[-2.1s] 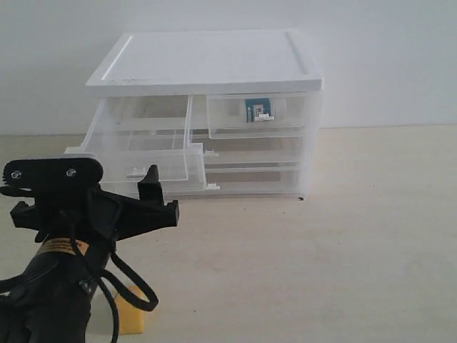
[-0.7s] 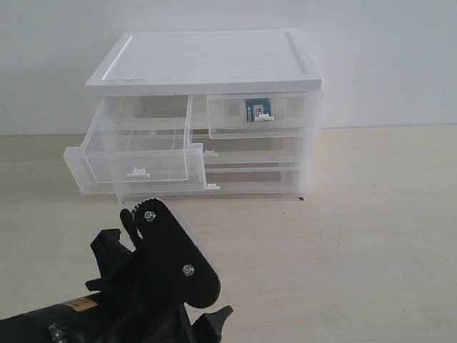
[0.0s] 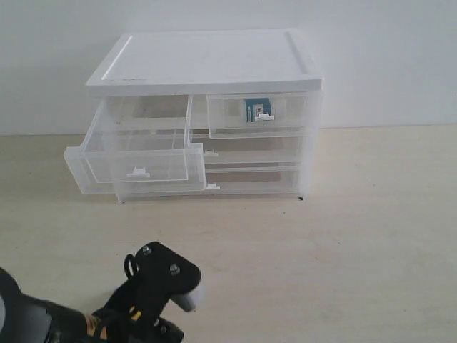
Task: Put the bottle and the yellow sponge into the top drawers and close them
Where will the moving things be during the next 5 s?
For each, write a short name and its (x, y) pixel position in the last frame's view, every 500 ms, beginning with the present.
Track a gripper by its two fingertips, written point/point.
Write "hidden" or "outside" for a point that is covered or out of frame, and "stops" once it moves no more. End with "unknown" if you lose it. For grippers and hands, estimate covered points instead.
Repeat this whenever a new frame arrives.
yellow sponge: (129, 310) hidden (129, 310) (129, 310) (129, 310) (129, 312) (129, 315) (149, 230) (136, 133) (139, 115) (148, 121)
robot's left gripper: outside (133, 321)/outside (94, 282)/(142, 297) (106, 297)/(152, 310) (113, 292)/(159, 304) (116, 298)/(154, 309) (122, 296)/(150, 310) (123, 235)/(149, 262) (114, 110)/(141, 135) (119, 96)/(136, 123) (143, 98)/(152, 123)

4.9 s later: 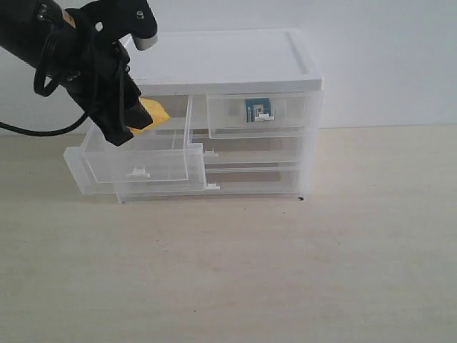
yellow sponge: (146, 116) (154, 134) (161, 130) (159, 141) (156, 142) (156, 140) (157, 137) (157, 130) (158, 116) (165, 109) (166, 108)
small clear plastic drawer: (141, 146) (141, 146) (141, 146) (141, 146) (141, 146) (142, 145) (144, 143) (147, 135) (151, 122) (156, 112) (157, 110)
robot's left gripper: (138, 97)/(148, 123) (150, 117)/(155, 142) (158, 112)/(165, 137) (156, 110)/(167, 140) (137, 72)/(154, 104) (96, 131)/(98, 134) (131, 187)/(133, 190) (144, 158)/(146, 160) (147, 126)/(149, 128) (159, 112)/(160, 114) (152, 120)/(154, 122)

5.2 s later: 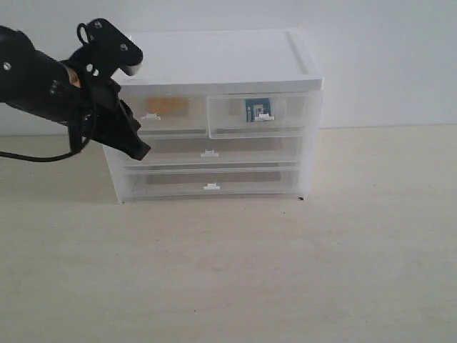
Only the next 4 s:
robot's left gripper: (132, 127)/(134, 129) (60, 143)/(63, 145) outside outside outside outside outside outside outside

